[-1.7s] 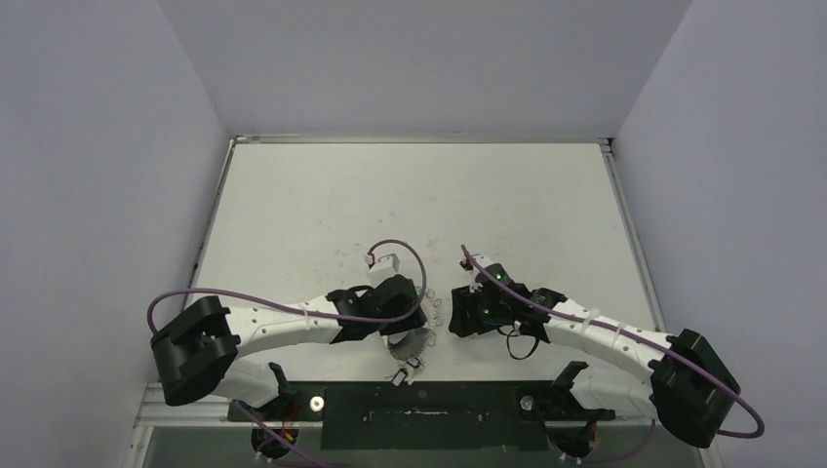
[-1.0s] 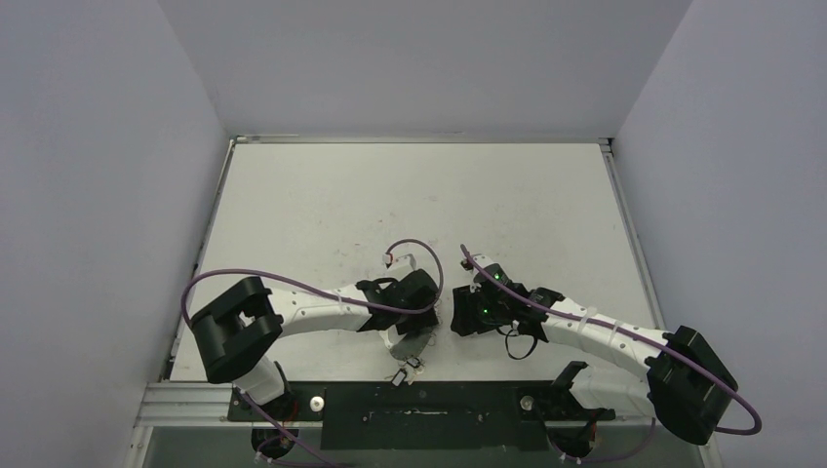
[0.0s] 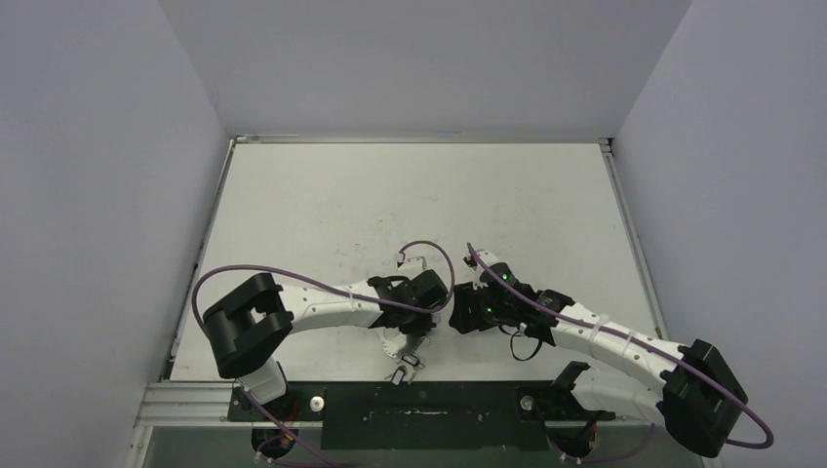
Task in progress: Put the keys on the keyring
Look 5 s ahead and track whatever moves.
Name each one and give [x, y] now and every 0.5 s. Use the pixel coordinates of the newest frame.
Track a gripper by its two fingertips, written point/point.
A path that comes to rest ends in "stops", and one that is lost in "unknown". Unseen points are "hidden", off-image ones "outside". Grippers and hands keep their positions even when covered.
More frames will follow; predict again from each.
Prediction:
large metal keyring with attached tagged keys: [407, 330] [398, 327] [408, 332] [415, 338] [410, 341] [403, 344] [401, 346] [406, 346] [404, 347] stops
robot's left gripper: [429, 328]/[429, 328] [418, 320]/[418, 320] [411, 333]/[411, 333] stops
robot's right gripper: [451, 322]/[466, 318] [435, 309]/[446, 294] [420, 321]/[422, 304] [412, 335]/[412, 323] [409, 335]/[408, 328] [409, 332]/[409, 332] [410, 334]/[411, 325] [411, 341]/[413, 327] [407, 342]/[408, 327] [404, 342]/[404, 331] [401, 341]/[401, 341]

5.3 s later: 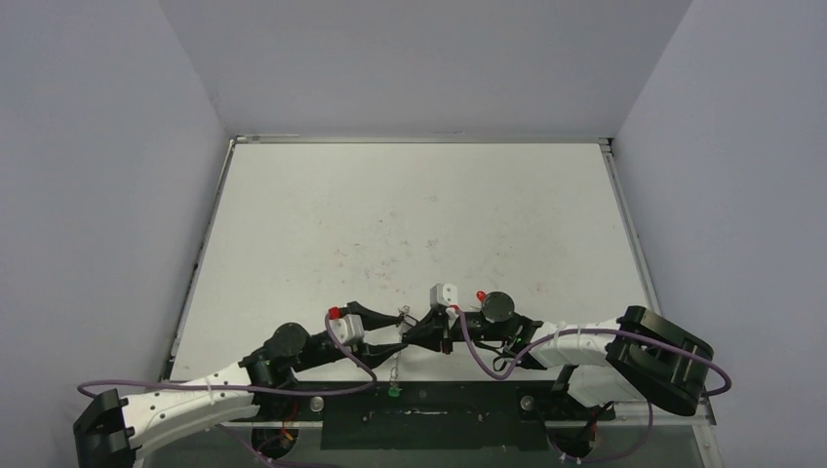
robot's left gripper: [402, 322]/[408, 341] [397, 328]/[400, 339] [407, 331]/[409, 337] [407, 332]/[407, 332] [404, 333]/[404, 333] [405, 332]/[405, 332] [398, 322]/[401, 332] [389, 322]/[397, 336] [393, 338]/[393, 338] stops

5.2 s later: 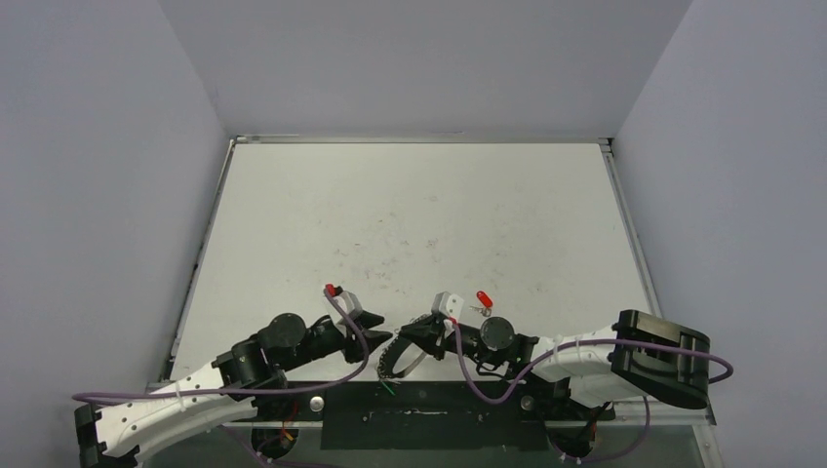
robot's left gripper: [387, 322]/[393, 332] [386, 326]/[390, 335] [401, 333]/[403, 340] [401, 335]/[402, 339] [401, 338]/[401, 338] [393, 336]/[393, 336] [396, 342]/[396, 342] [397, 347]/[397, 347] [394, 342]/[395, 346] [391, 333]/[394, 342] [401, 332]/[403, 339]

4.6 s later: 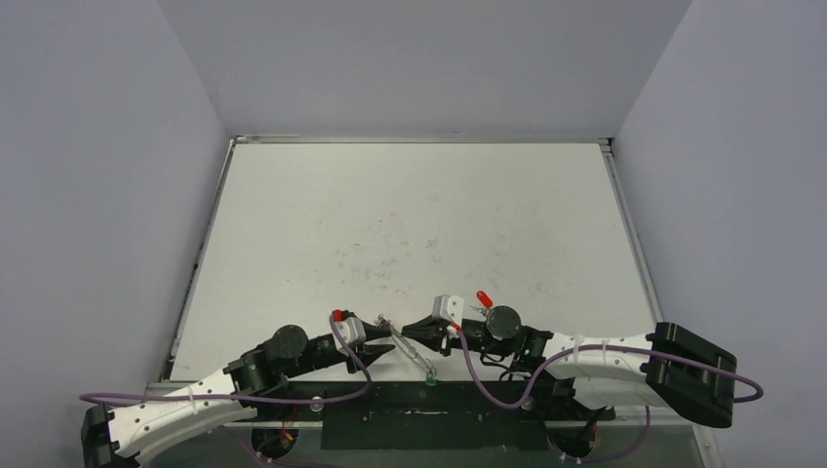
key with red tag: [483, 303] [483, 303] [483, 303] [483, 303] [483, 303] [483, 303] [483, 303] [483, 303] [483, 303] hidden [447, 314]
robot's right gripper: [402, 331]/[402, 331] [402, 328]/[402, 328] [402, 328]/[402, 328] [402, 328]/[402, 328] [403, 325]/[418, 287] [459, 282]/[488, 282] [497, 307]/[514, 313] [489, 306]/[507, 311] [489, 306]/[493, 307] [488, 298]/[488, 298] [440, 306]/[440, 306]

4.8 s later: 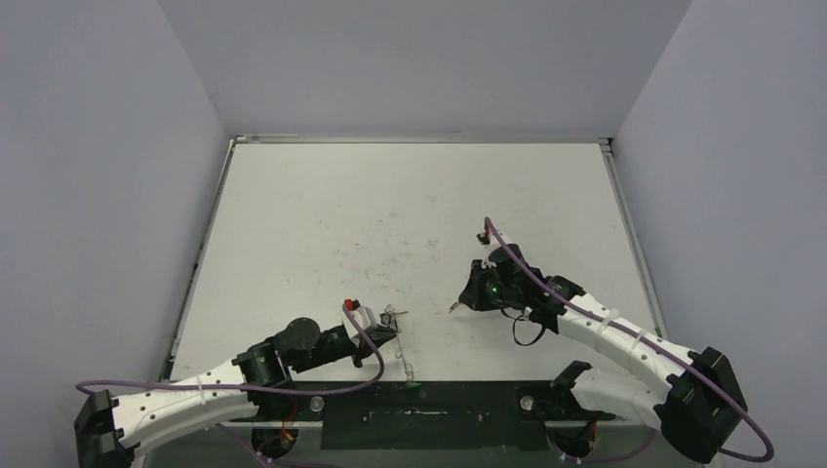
key with red tag: [456, 306] [428, 329] [406, 345] [421, 330] [421, 330] [421, 330] hidden hidden [429, 328] stops
robot's right gripper: [460, 299]/[460, 299] [404, 330]/[404, 330] [405, 339]/[405, 339] [428, 309]/[438, 303] [430, 322]/[439, 315] [417, 324]/[423, 316] [422, 328]/[429, 318] [422, 329]/[431, 320] [431, 322]/[431, 322] [439, 302]/[439, 302] [436, 320]/[450, 313]

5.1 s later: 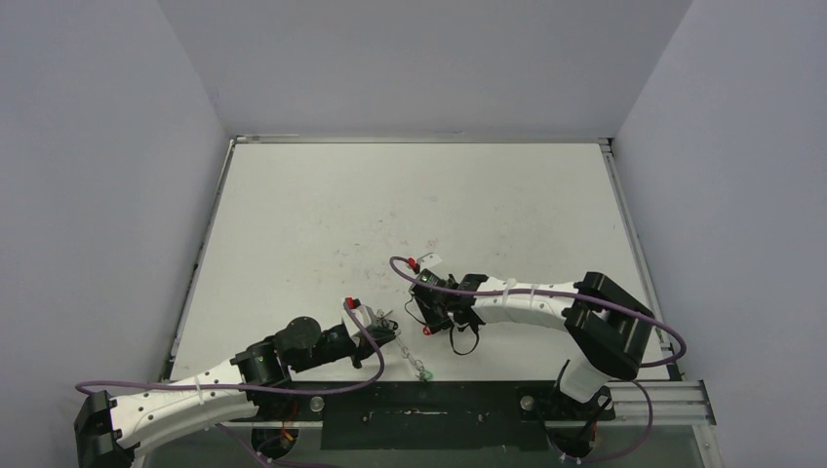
key with red tag: [430, 327] [427, 327] [428, 327] [444, 322] [432, 319] [414, 339] stops
robot's right gripper: [436, 322]/[449, 315] [429, 318]/[443, 312] [425, 316]/[436, 312] [435, 310]/[435, 310] [426, 310]/[426, 310] [403, 334]/[403, 334] [401, 339]/[401, 339] [398, 333]/[398, 333] [396, 331]/[396, 331] [396, 329]/[410, 308] [405, 338]/[419, 308]

